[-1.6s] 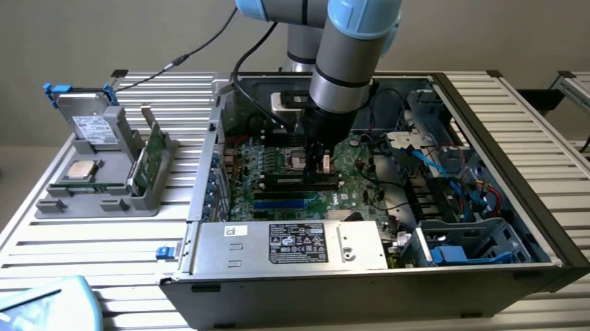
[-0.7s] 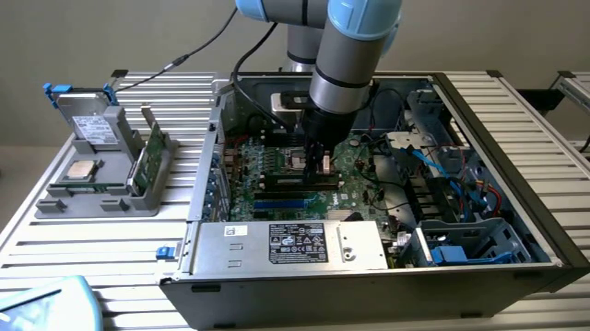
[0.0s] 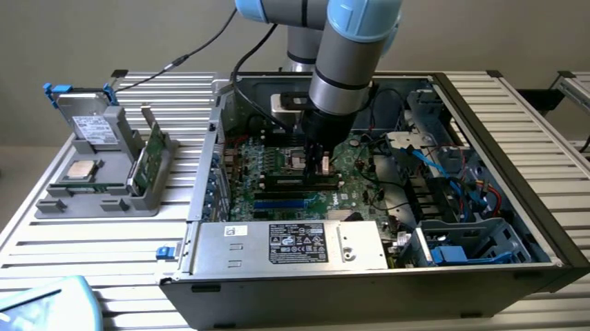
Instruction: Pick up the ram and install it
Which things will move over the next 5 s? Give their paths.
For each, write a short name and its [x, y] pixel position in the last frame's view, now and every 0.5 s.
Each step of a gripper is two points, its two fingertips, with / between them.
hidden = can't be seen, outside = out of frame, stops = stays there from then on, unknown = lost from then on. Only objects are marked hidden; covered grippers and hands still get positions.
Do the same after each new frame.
gripper: [308, 180]/[308, 182] [308, 181]/[308, 182] [307, 181]/[308, 183] [307, 181]/[308, 183] [307, 181]/[308, 183] [307, 177]/[308, 187] [307, 172]/[309, 187] [307, 162]/[309, 180] [306, 156]/[309, 174] [307, 161]/[308, 170] [309, 165]/[309, 167]

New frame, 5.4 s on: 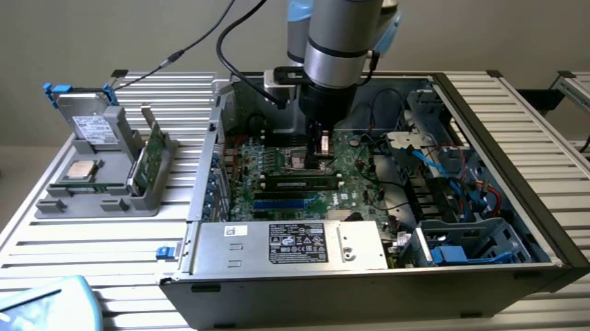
gripper: [311, 166]/[311, 166] [311, 166]/[311, 166] [311, 166]/[311, 166] [311, 166]/[311, 166] [313, 166]/[313, 166] [322, 167]/[322, 167] [324, 169]/[324, 169] [323, 172]/[323, 172] stops

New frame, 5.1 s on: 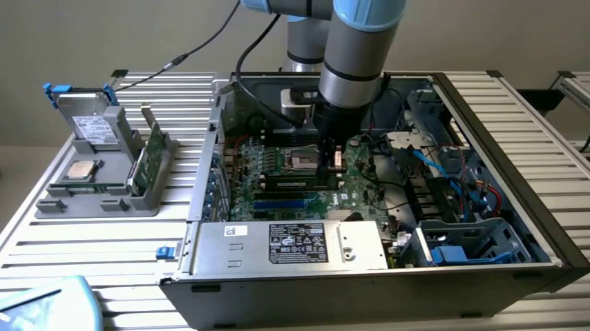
gripper: [322, 177]/[322, 177] [322, 177]/[322, 177] [322, 177]/[322, 177] [322, 176]/[322, 176] [322, 175]/[322, 175] [322, 175]/[322, 175] [322, 176]/[322, 176] [322, 177]/[322, 177] [320, 175]/[320, 175] [310, 174]/[310, 175] [303, 175]/[303, 175]

